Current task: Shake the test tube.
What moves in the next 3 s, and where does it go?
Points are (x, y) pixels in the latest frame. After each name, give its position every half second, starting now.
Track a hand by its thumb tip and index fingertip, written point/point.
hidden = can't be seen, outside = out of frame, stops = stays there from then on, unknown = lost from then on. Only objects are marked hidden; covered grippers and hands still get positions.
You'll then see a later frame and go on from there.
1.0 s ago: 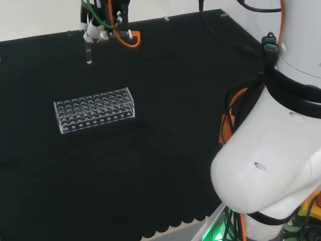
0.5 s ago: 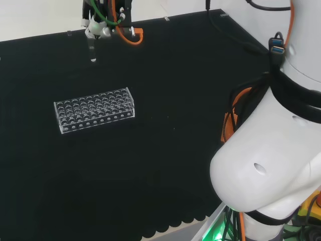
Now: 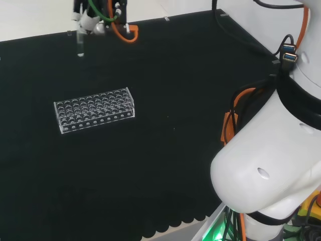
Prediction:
clear test tube: (80, 38) (51, 37) (77, 35) (110, 24) (114, 22) (90, 29) (77, 33)
robot hand: (81, 31)/(76, 18) (54, 30)/(47, 17) (77, 27)/(72, 15) (110, 16)/(105, 4) (113, 15)/(109, 3) (90, 21)/(85, 9) (76, 25)/(71, 12)

